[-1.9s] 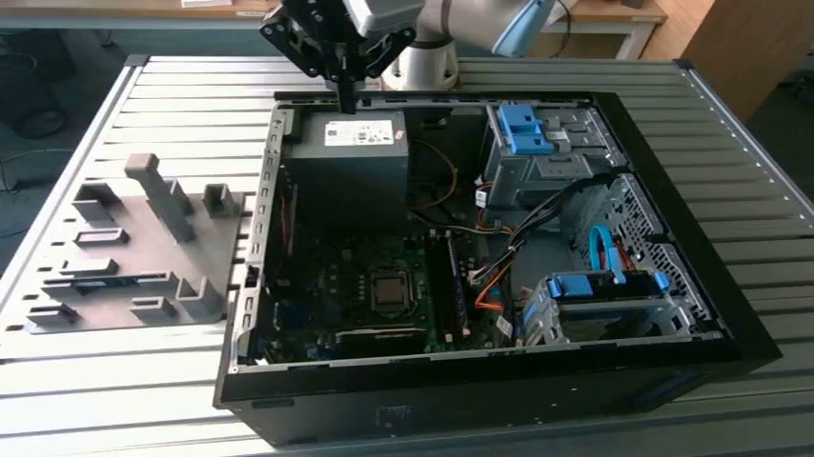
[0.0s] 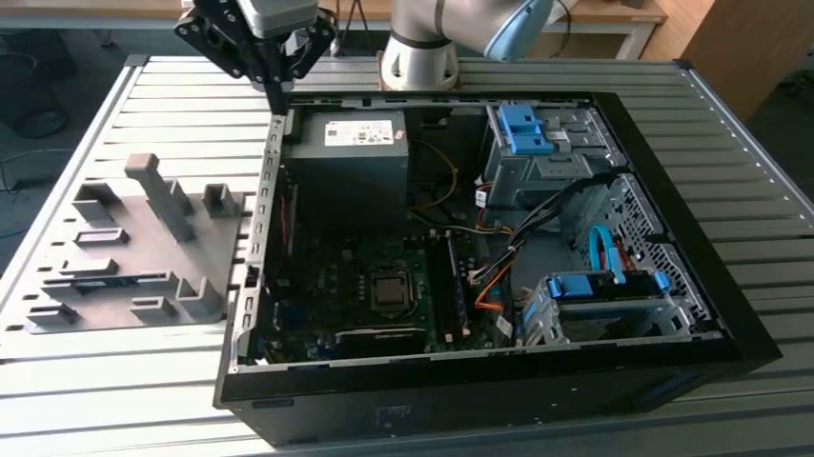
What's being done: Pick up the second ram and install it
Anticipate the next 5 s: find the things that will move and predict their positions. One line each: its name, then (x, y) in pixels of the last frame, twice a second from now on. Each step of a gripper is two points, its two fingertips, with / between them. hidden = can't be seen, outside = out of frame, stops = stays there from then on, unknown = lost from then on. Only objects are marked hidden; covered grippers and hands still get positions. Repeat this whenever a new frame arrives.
gripper: (292, 113)/(292, 113) (282, 113)/(282, 113) (272, 114)/(272, 114) (262, 115)/(262, 115) (253, 115)/(252, 115) (242, 116)/(242, 116) (227, 117)/(226, 117) (208, 120)/(207, 120) (190, 129)/(190, 129) (177, 140)/(177, 140) (168, 146)/(168, 146)

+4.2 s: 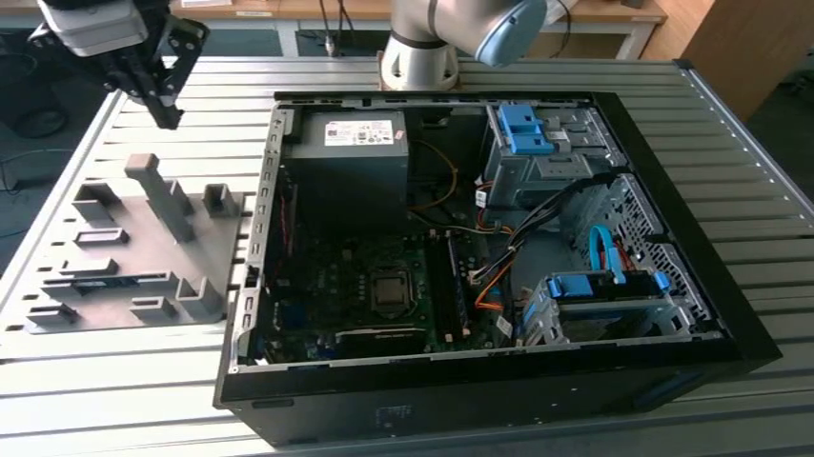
gripper: (184, 134)/(184, 134) (174, 143)/(174, 143) (164, 149)/(164, 149) (150, 158)/(150, 158) (136, 168)/(136, 168) (131, 177)/(131, 177) (127, 185)/(127, 185) (124, 193)/(124, 193) (123, 199)/(123, 199) (123, 203)/(123, 203) (123, 208)/(123, 208)

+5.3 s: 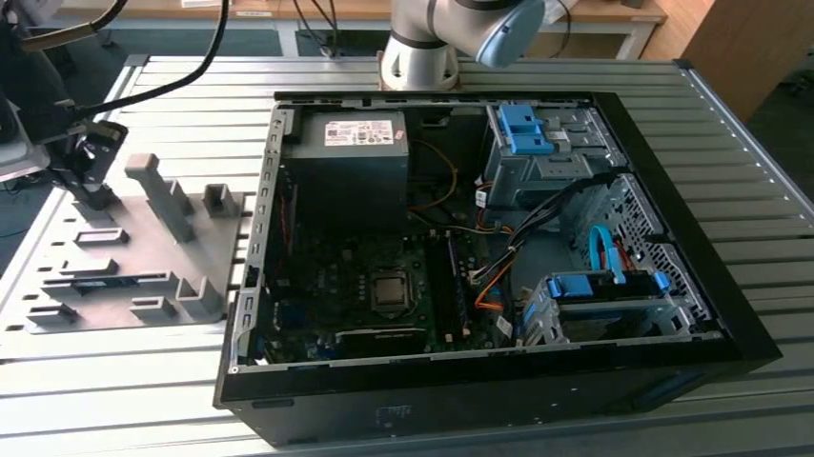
gripper: (123, 211)/(123, 211) (124, 215)/(124, 215) (125, 220)/(124, 220) (125, 225)/(125, 225) (126, 230)/(125, 230) (125, 235)/(125, 235) (125, 240)/(125, 240) (125, 245)/(125, 245) (127, 250)/(127, 250) (125, 256)/(125, 256) (125, 260)/(125, 260)

